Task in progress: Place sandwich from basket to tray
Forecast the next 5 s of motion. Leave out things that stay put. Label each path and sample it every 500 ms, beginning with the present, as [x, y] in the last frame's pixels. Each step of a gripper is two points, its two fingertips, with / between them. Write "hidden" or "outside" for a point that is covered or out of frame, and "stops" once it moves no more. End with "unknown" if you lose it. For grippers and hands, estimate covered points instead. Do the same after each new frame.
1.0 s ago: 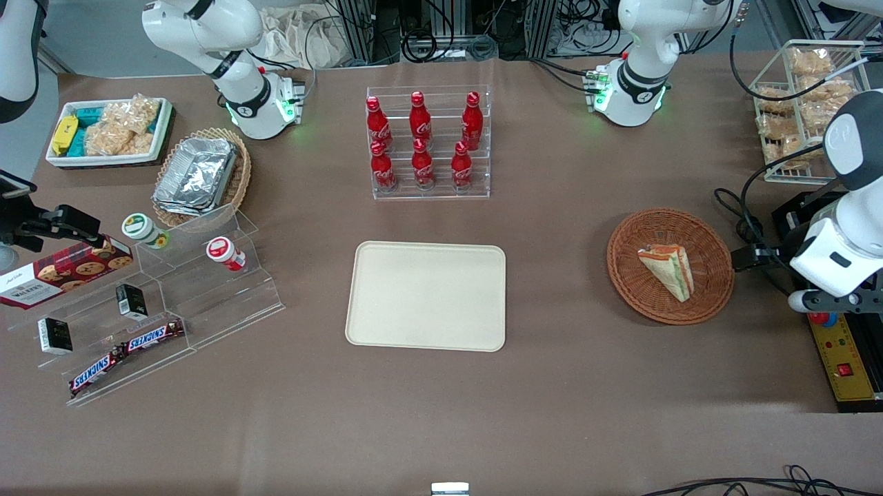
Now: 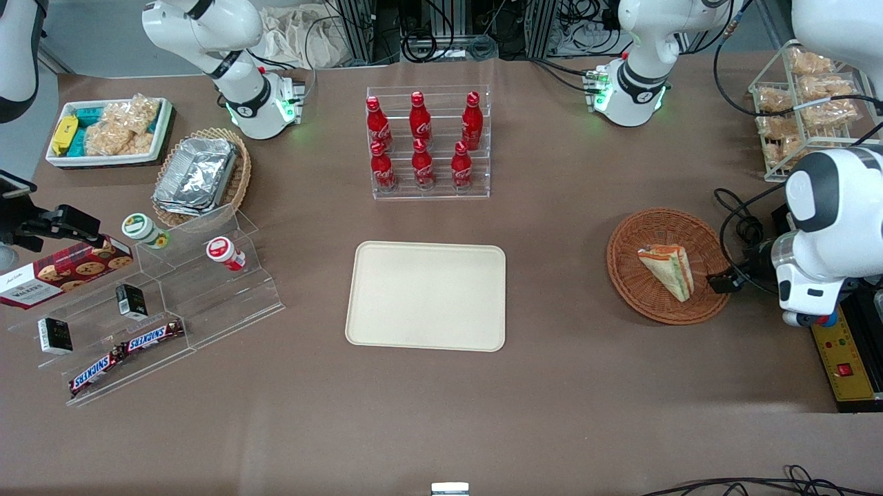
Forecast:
triangular sandwich: [669, 269] [669, 269] [669, 269] [669, 269] [668, 271] [668, 273] [664, 266] [578, 285] [495, 299] [484, 303] [483, 310]
gripper: [716, 287]/[747, 262] [692, 289]/[713, 259] [679, 278]/[697, 249] [666, 273]/[684, 243] [666, 272]/[676, 255] [668, 271]/[672, 265] [661, 258]/[667, 254] [579, 262]/[586, 260] [500, 279]/[507, 278] [484, 290]/[491, 288] [481, 301]/[489, 299]

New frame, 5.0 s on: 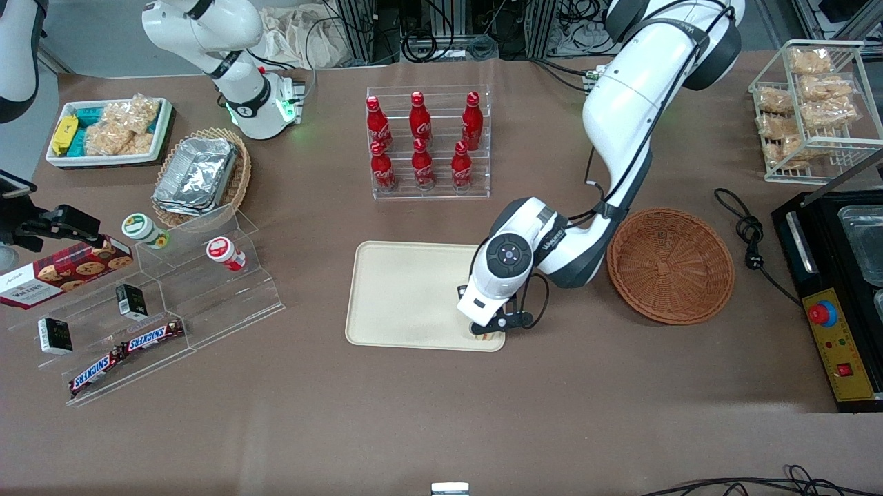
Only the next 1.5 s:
gripper: [481, 301]/[489, 299] [471, 305]/[506, 298] [545, 293]/[588, 277] [687, 262]/[736, 249]

